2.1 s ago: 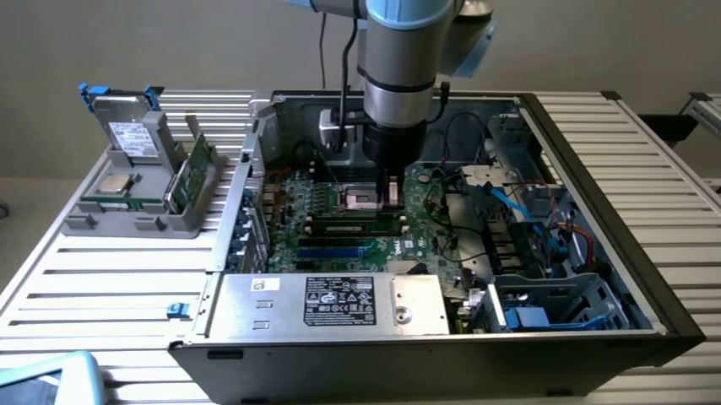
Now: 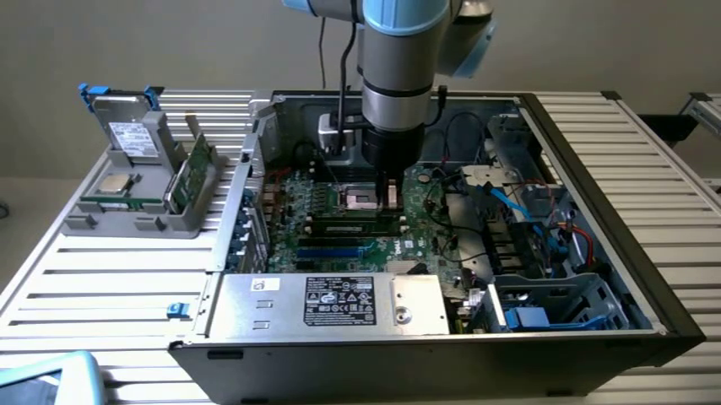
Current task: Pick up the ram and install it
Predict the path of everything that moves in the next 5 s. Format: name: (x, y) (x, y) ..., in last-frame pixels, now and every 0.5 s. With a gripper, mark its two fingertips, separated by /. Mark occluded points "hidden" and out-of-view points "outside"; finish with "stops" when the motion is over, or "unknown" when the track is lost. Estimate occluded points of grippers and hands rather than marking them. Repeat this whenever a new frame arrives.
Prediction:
gripper: (385, 221)/(385, 221) (385, 220)/(385, 221) (381, 215)/(381, 216) (367, 215)/(367, 216) (356, 216)/(356, 217) (350, 218)/(350, 219) stops

